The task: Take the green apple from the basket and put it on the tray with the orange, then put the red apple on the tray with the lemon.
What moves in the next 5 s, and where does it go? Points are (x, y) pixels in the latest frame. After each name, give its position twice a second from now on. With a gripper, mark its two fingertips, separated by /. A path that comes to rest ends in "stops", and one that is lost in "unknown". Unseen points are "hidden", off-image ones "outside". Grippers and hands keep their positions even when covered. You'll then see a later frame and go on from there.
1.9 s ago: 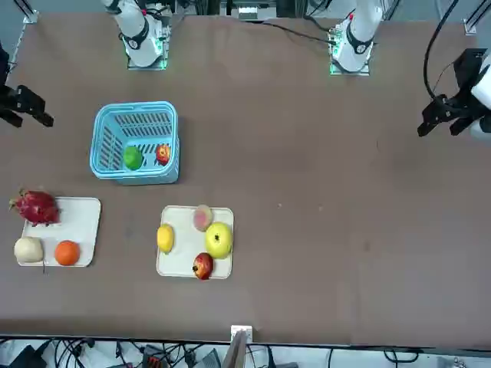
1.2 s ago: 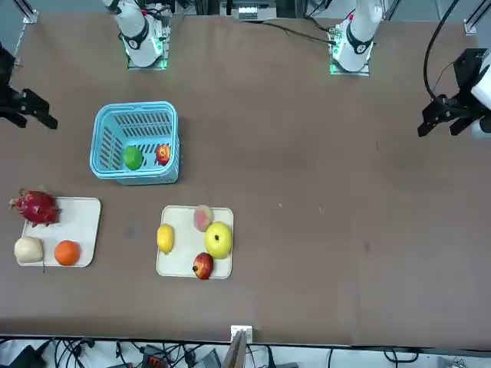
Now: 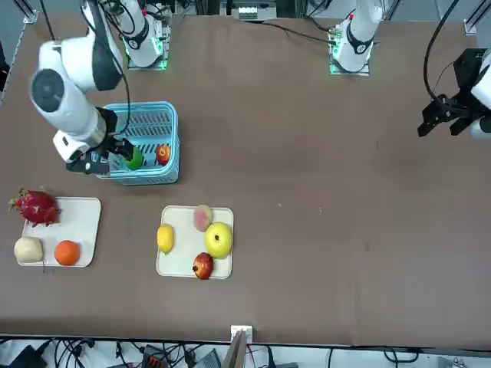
left gripper: (132, 157)/(120, 159) (135, 153)/(122, 154) (139, 149)/(124, 149) (140, 146)/(124, 146) (137, 149)/(121, 149) (138, 153)/(120, 153) (142, 158)/(123, 159) stops

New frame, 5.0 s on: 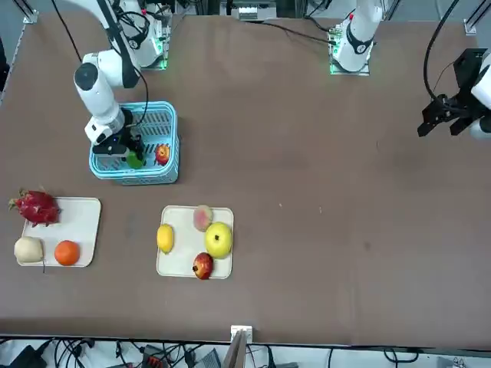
green apple: (134, 158) (122, 146) (101, 133) (70, 149) (58, 199) (68, 210) (74, 220) stops
left gripper: (142, 159)/(125, 159) (131, 147)/(113, 148) (109, 133)/(90, 135) (79, 150)/(58, 152) (67, 199)/(46, 203) (76, 210)/(57, 213) (81, 218)/(63, 222) (77, 220)/(58, 223) (77, 199)/(53, 201) (100, 166)/(76, 166) (132, 154)/(112, 154)

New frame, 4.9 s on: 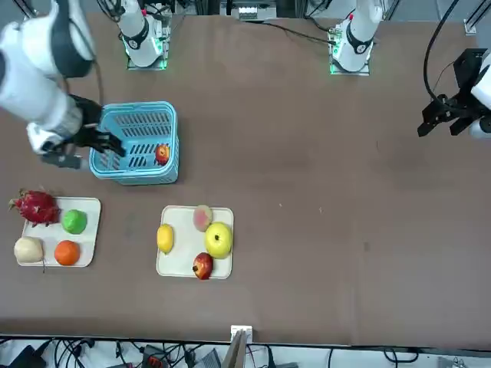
red apple: (163, 154) (163, 154) (163, 154) (163, 154) (163, 154) (163, 154) (162, 155) (162, 155) (162, 154) (155, 149) (141, 138)
left gripper: (124, 154)/(104, 153) (153, 156)/(137, 155) (163, 157)/(147, 156) (167, 157)/(150, 156) (169, 157)/(152, 156) (169, 157)/(153, 157) (169, 157)/(154, 157) (169, 157)/(154, 157) (169, 156)/(155, 156) (162, 151)/(148, 150) (149, 142)/(133, 139)

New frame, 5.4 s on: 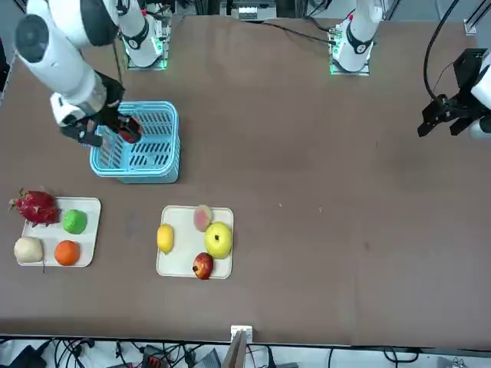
red apple: (130, 130) (138, 178) (159, 215) (172, 228) (179, 233) stops
left gripper: (140, 136)/(122, 130) (148, 182)/(129, 179) (166, 222)/(152, 215) (179, 236)/(164, 229) (187, 240)/(171, 233) (188, 241)/(172, 234) (188, 242)/(172, 234) (179, 240)/(161, 232) (141, 226)/(120, 219) (104, 212)/(79, 207) (74, 180)/(44, 179)

